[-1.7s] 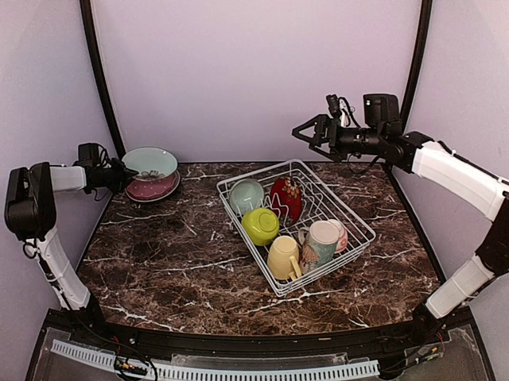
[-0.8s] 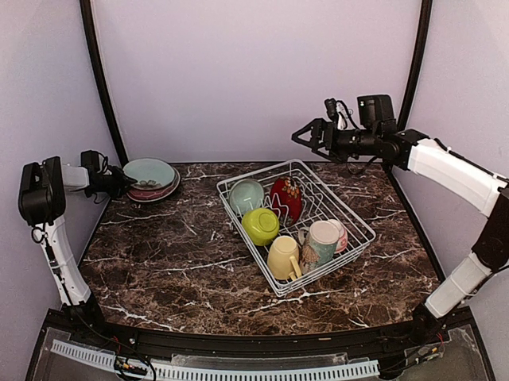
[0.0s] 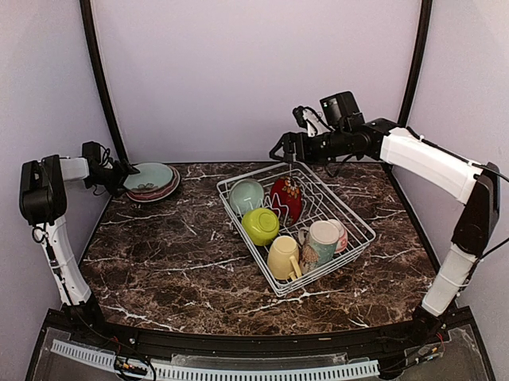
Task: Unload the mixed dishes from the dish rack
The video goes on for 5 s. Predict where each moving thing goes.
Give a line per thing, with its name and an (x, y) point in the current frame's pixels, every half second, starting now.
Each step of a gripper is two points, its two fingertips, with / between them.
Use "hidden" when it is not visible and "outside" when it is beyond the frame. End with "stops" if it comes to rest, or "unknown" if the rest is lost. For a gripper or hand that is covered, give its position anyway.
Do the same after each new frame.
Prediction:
red floral plate: (286, 201) (286, 201) (286, 201) (286, 201) (286, 201) (286, 201) (286, 201) (287, 200) (293, 180) (277, 167) (261, 159)
robot's left gripper: (127, 190)/(138, 173) (123, 196)/(138, 177) (132, 167)/(150, 150) (158, 155)/(178, 144) (161, 155)/(181, 144) (162, 156)/(182, 144) (162, 156)/(182, 144) (163, 156)/(183, 144) (179, 159)/(198, 149) (233, 171)/(240, 160) (244, 171)/(245, 167)
robot's right gripper: (271, 155)/(295, 158) (272, 159)/(298, 160) (265, 169)/(292, 160) (263, 178)/(285, 161) (287, 186)/(302, 181) (291, 191)/(299, 188) (294, 190)/(297, 189) (295, 189)/(297, 188) (305, 167)/(307, 167) (296, 158)/(298, 159) (276, 149)/(278, 150)

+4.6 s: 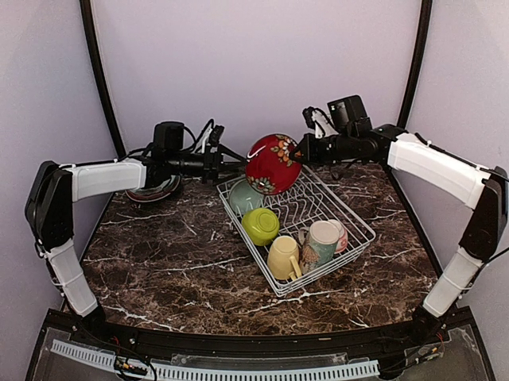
red floral plate: (273, 164) (258, 157) (243, 152) (194, 148) (151, 166) (149, 175) stops
robot's left gripper: (239, 173)/(245, 162) (244, 170)/(245, 168) (235, 165)/(235, 163) (181, 159)/(182, 157) (143, 177)/(144, 175) (142, 185)/(143, 182) (137, 186)/(143, 176) (126, 187)/(142, 170) (119, 166)/(137, 150) (139, 153)/(156, 139) (141, 153)/(157, 138)
robot's right gripper: (291, 155)/(292, 156) (276, 151)/(277, 151) (273, 146)/(284, 152) (281, 141)/(301, 151) (282, 144)/(305, 152) (283, 149)/(306, 157) (283, 151)/(306, 159) (283, 154)/(307, 160) (262, 170)/(287, 166) (259, 191)/(276, 173) (253, 189)/(262, 174)

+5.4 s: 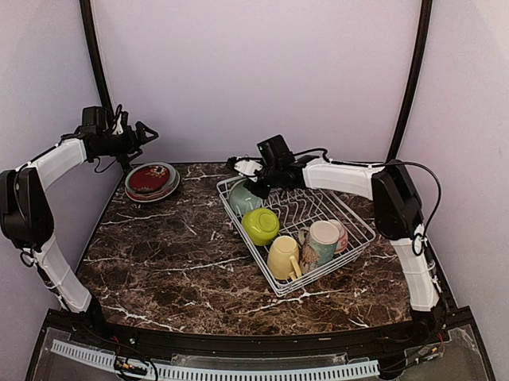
pale green bowl: (247, 197) (248, 191) (249, 185) (257, 153) (258, 160) (258, 169) (251, 178) (241, 187) (233, 187) (224, 187) (198, 187)
robot's left gripper: (142, 151)/(157, 136) (143, 151)/(158, 135) (143, 151)/(158, 135) (150, 152)/(164, 136) (203, 148)/(220, 145) (227, 160)/(246, 170) (223, 174)/(238, 182) (222, 177)/(233, 182) (221, 177)/(224, 178) (218, 184)/(221, 185) (171, 182)/(175, 182)
robot's right gripper: (245, 187)/(249, 179) (248, 183)/(249, 181) (257, 175)/(258, 173) (275, 142)/(277, 141) (276, 170)/(278, 170) (276, 170)/(278, 170) (267, 176)/(269, 176) (255, 186)/(257, 186) (251, 183)/(254, 183) (237, 171)/(271, 165) (265, 162)/(300, 153)

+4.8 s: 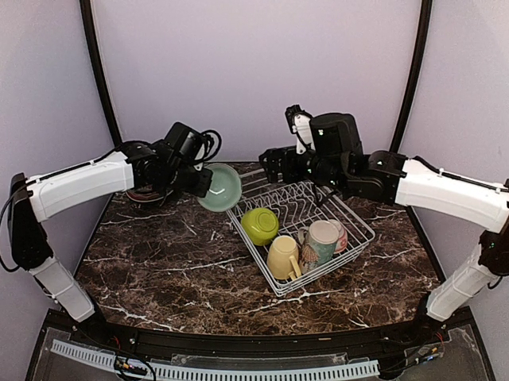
pale green bowl: (219, 187) (160, 195) (126, 210) (131, 217) stops
robot's left gripper: (201, 180)/(204, 181) (130, 201)/(133, 200) (111, 224)/(113, 222) (123, 231)/(124, 229) (111, 225)/(123, 209) (137, 176)/(152, 161) (162, 141)/(182, 139) (165, 160)/(185, 162) (166, 155)/(185, 156) (167, 156)/(186, 158) (168, 160)/(187, 161)
robot's right gripper: (260, 159)/(295, 152) (266, 168)/(301, 158) (268, 172)/(302, 161) (270, 172)/(304, 162) (268, 176)/(301, 165) (268, 177)/(302, 166) (271, 177)/(306, 166) (265, 197)/(296, 191) (299, 230)/(330, 221) (308, 243)/(339, 232) (308, 242)/(333, 234)

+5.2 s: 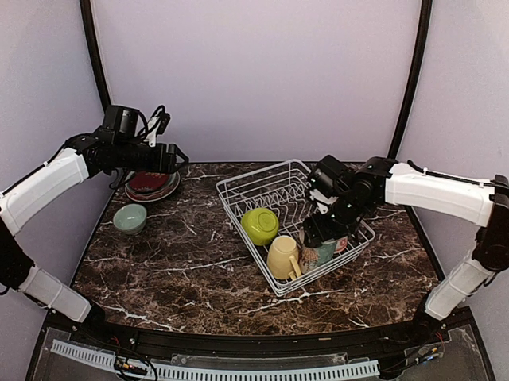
tall teal patterned mug: (319, 247) (314, 226) (310, 206) (298, 185) (268, 171) (259, 168) (247, 173) (202, 189) (166, 203) (173, 205) (173, 210)
robot's left gripper: (169, 160)/(188, 161) (172, 165)/(191, 165) (175, 166)/(193, 167) (200, 179)/(212, 169) (243, 176)/(241, 161) (249, 167)/(247, 160) (247, 167)/(246, 166) (199, 183)/(201, 181) (173, 205)/(176, 205) (184, 202)/(187, 203) (181, 207)/(184, 209)
robot's right gripper: (308, 242)/(333, 233) (314, 223)/(340, 214) (314, 190)/(340, 189) (303, 163)/(321, 173) (276, 150)/(285, 165) (271, 151)/(276, 168) (274, 156)/(276, 173) (299, 149)/(304, 165) (303, 161)/(314, 174) (312, 159)/(325, 170) (313, 164)/(328, 175)

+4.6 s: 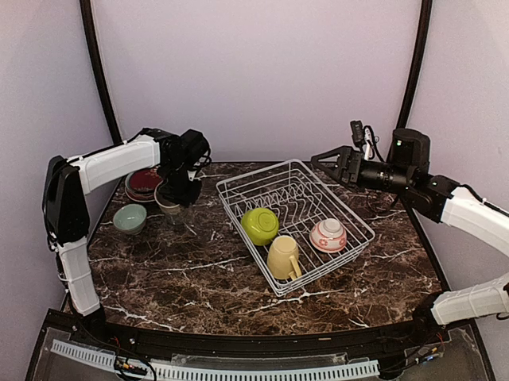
robot's left gripper: (184, 204)/(186, 205) (180, 208)/(184, 209) (173, 204)/(186, 209) (165, 174)/(186, 182) (146, 133)/(173, 138) (154, 140)/(181, 147) (157, 140)/(183, 147) (159, 142)/(185, 148) (161, 143)/(186, 149) (162, 145)/(188, 151) (165, 148)/(190, 154)
robot's right gripper: (313, 160)/(326, 171) (313, 165)/(328, 175) (312, 169)/(328, 179) (313, 172)/(333, 182) (287, 188)/(312, 192) (248, 212)/(280, 209) (249, 214)/(274, 218) (245, 213)/(271, 219) (253, 215)/(282, 223) (263, 212)/(291, 219) (284, 214)/(313, 218)

